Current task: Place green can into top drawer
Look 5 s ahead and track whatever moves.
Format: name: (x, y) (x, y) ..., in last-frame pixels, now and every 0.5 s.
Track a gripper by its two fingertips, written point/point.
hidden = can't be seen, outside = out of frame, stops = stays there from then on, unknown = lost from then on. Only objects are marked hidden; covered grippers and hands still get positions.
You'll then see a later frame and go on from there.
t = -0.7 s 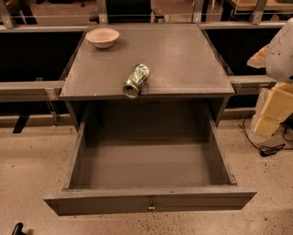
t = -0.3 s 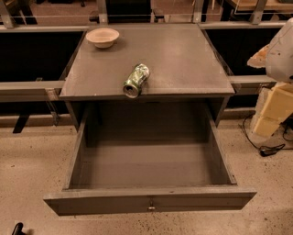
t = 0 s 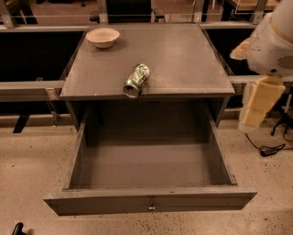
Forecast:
robot gripper with yellow fingers: (230, 56)/(245, 131) (190, 37)/(218, 97) (152, 30)/(189, 83) (124, 38)/(166, 86) (111, 63)/(156, 100) (110, 63)/(154, 99) (111, 60)/(154, 97) (109, 62)/(155, 93) (106, 67)/(157, 86) (108, 74)/(158, 84) (123, 79)/(146, 84)

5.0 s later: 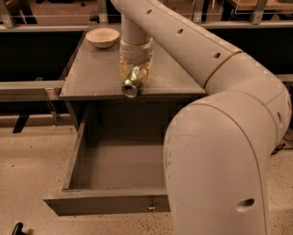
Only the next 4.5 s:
green can: (134, 80) (137, 79) (143, 81) (151, 93) (154, 123) (154, 132) (152, 133) (148, 137) (143, 150) (142, 152)
robot gripper with yellow fingers: (123, 79)/(146, 84) (127, 77)/(147, 84) (134, 77)/(153, 88) (142, 88)/(158, 101) (148, 121)/(157, 133) (150, 129)/(153, 142) (148, 129)/(150, 142) (143, 132)/(146, 146) (138, 143)/(142, 159) (137, 145)/(141, 162)

